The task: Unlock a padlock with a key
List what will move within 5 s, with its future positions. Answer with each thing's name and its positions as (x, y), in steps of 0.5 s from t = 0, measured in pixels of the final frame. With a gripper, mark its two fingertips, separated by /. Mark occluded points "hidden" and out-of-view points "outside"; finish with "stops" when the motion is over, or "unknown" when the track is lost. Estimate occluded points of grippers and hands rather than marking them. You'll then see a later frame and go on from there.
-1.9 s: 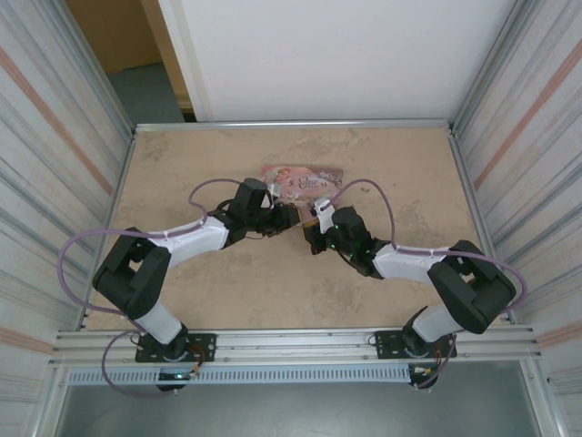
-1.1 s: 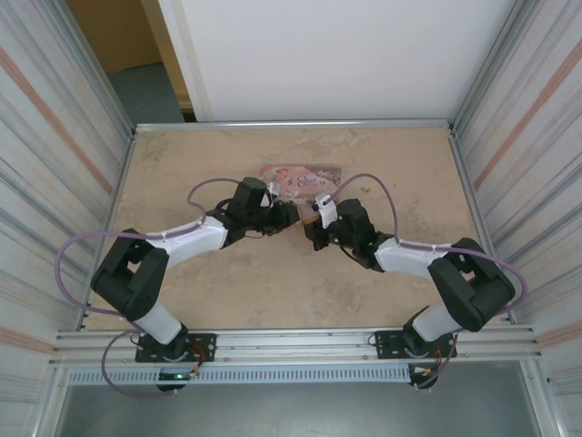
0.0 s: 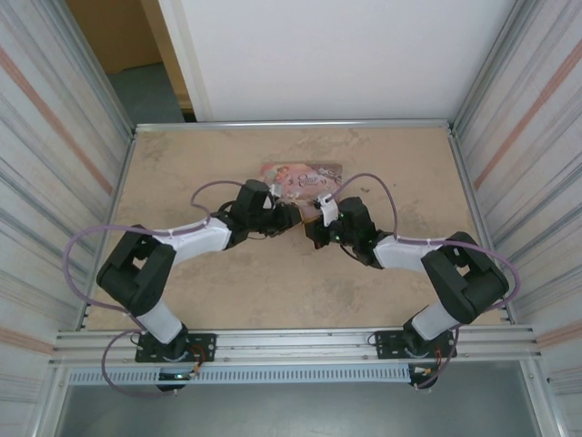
small blue padlock: hidden hidden (303, 234) (300, 233) (298, 231) (296, 229) (294, 229) stops
small silver key: hidden hidden (307, 238) (305, 239) (302, 239) (299, 238) (296, 237) stops
robot's left gripper: (301, 222)/(306, 219) (309, 236)/(315, 232) (297, 237)/(308, 231) (257, 236)/(268, 229) (253, 244)/(261, 234) (260, 241)/(265, 229) (273, 236)/(277, 226) (289, 238)/(291, 229) (295, 233)/(296, 225) stops
robot's right gripper: (303, 224)/(303, 224) (311, 239)/(311, 239) (309, 241)/(309, 241) (306, 241)/(306, 241) (303, 240)/(303, 240) (299, 238)/(299, 238) (297, 237)/(297, 237) (297, 237)/(297, 237) (297, 237)/(297, 237) (297, 236)/(297, 236) (297, 231)/(305, 234)

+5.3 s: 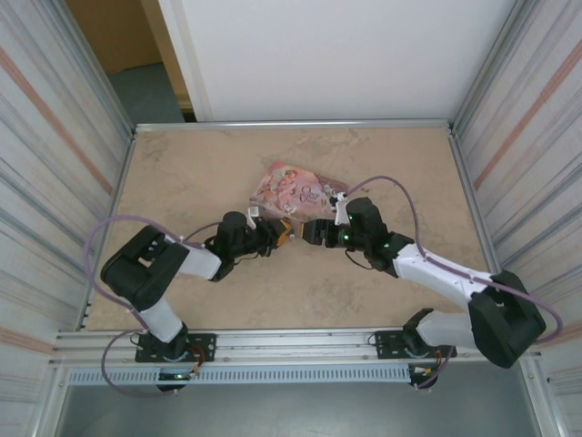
robot's right gripper: (303, 228)/(316, 229) (307, 233)/(326, 216) (302, 264)/(314, 233) (293, 259)/(297, 238) (291, 247)/(293, 240) (288, 241)/(289, 238) (288, 240)/(289, 239) (288, 239)/(288, 239) (288, 236)/(288, 236) (290, 237)/(290, 237) (291, 240)/(291, 240)

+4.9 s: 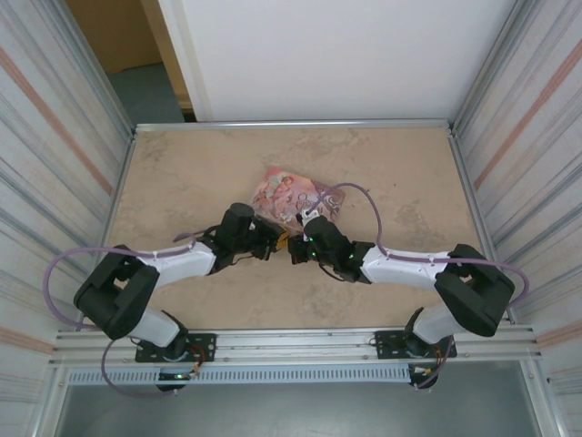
pink illustrated tin box: (296, 205) (298, 204) (301, 201) (304, 199) (305, 197) stops
small silver key: hidden hidden hidden (313, 236) (312, 235) (307, 239) (292, 239) stops
robot's left gripper: (289, 236)/(290, 234) (294, 240)/(295, 237) (288, 244)/(295, 231) (265, 231)/(275, 221) (243, 225)/(256, 218) (236, 227)/(250, 220) (228, 228)/(244, 219) (223, 224)/(240, 212) (242, 213)/(256, 203) (255, 199)/(269, 192) (262, 205)/(274, 199)
robot's right gripper: (291, 239)/(291, 239) (296, 242)/(296, 242) (301, 237)/(301, 237) (313, 236)/(313, 236) (312, 235)/(312, 235) (309, 238)/(310, 239) (317, 243)/(327, 248) (316, 228)/(340, 239) (312, 222)/(333, 233) (309, 224)/(331, 233) (309, 220)/(332, 225)

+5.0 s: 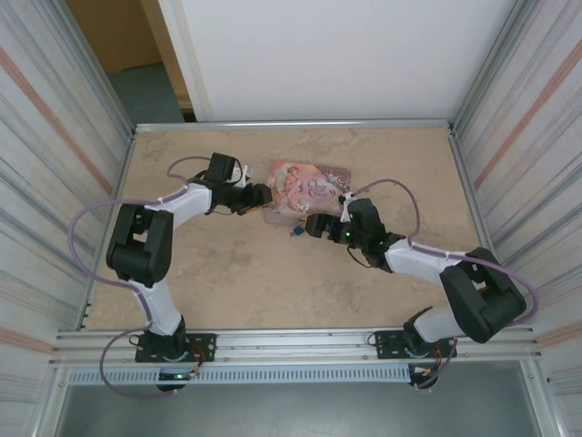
robot's left gripper: (262, 205)/(274, 199) (264, 216)/(277, 210) (260, 213)/(273, 207) (269, 195)/(271, 194) (281, 199)/(281, 199) (283, 204)/(283, 204) stops
robot's right gripper: (309, 220)/(332, 225) (312, 212)/(335, 215) (318, 221)/(340, 220) (315, 232)/(332, 228) (306, 228)/(321, 224) (303, 226)/(316, 222) (300, 225)/(310, 221) (299, 224)/(307, 221) (301, 224)/(305, 222) (304, 224)/(304, 224) (306, 226)/(306, 226)

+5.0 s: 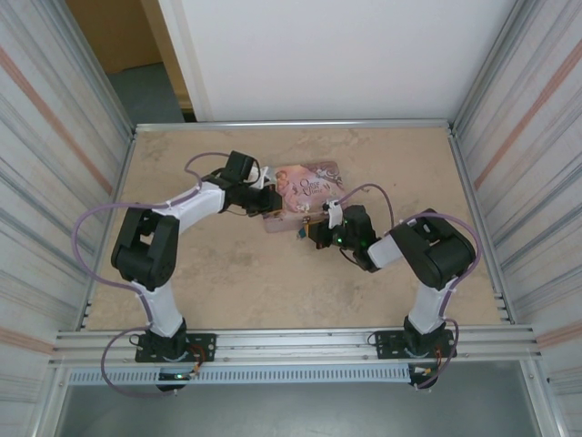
pink illustrated tin box: (302, 197) (304, 198) (303, 199) (301, 198) (299, 196) (296, 196) (293, 197) (290, 197) stops
small blue padlock: (303, 231) (306, 232) (310, 230) (311, 227) (312, 224) (316, 218) (323, 211) (333, 209) (341, 221) (343, 245) (345, 269)
small silver key: (298, 237) (302, 239) (305, 237) (305, 233) (306, 230) (311, 224) (317, 217) (328, 214) (338, 227) (341, 252) (344, 277)
robot's left gripper: (286, 207)/(286, 207) (290, 212)/(290, 212) (292, 217)/(292, 217) (292, 217)/(292, 216) (291, 216)/(291, 216) (288, 219)/(288, 219) (284, 219)/(284, 219) (276, 211)/(284, 208) (248, 206)/(259, 204) (222, 220)/(238, 219) (205, 230)/(226, 227)
robot's right gripper: (307, 226)/(307, 226) (312, 227)/(312, 227) (316, 226)/(316, 226) (316, 225)/(316, 225) (317, 217)/(317, 217) (323, 210)/(323, 210) (327, 205)/(327, 205) (340, 202)/(340, 202) (347, 210)/(347, 210) (350, 238)/(350, 238) (348, 266)/(348, 266)

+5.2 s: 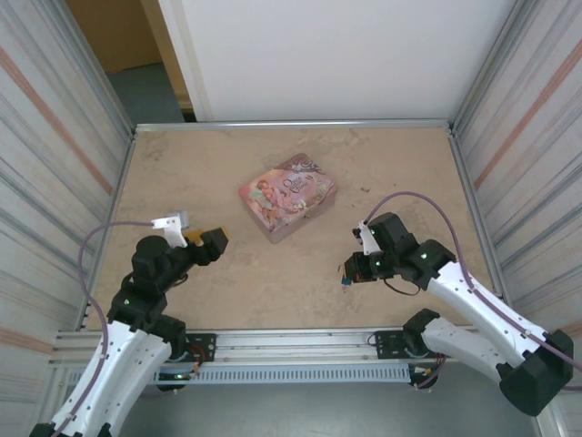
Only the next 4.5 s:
small blue padlock: (346, 279) (341, 285) (336, 289) (331, 293) stops
small silver key: (346, 287) (341, 294) (336, 299) (331, 303) stops
robot's left gripper: (204, 231)/(225, 229) (203, 233)/(224, 230) (203, 235)/(224, 232) (202, 236)/(224, 233) (201, 236)/(223, 232) (199, 236)/(222, 232) (190, 234)/(217, 229) (158, 243)/(190, 230) (148, 240)/(179, 224) (149, 226)/(181, 214)
robot's right gripper: (346, 271)/(346, 271) (342, 278)/(342, 278) (334, 285)/(334, 285) (331, 287)/(331, 287) (328, 287)/(331, 287) (328, 281)/(338, 281) (338, 256)/(358, 256) (356, 235)/(385, 237) (384, 218)/(414, 224) (402, 214)/(430, 224)

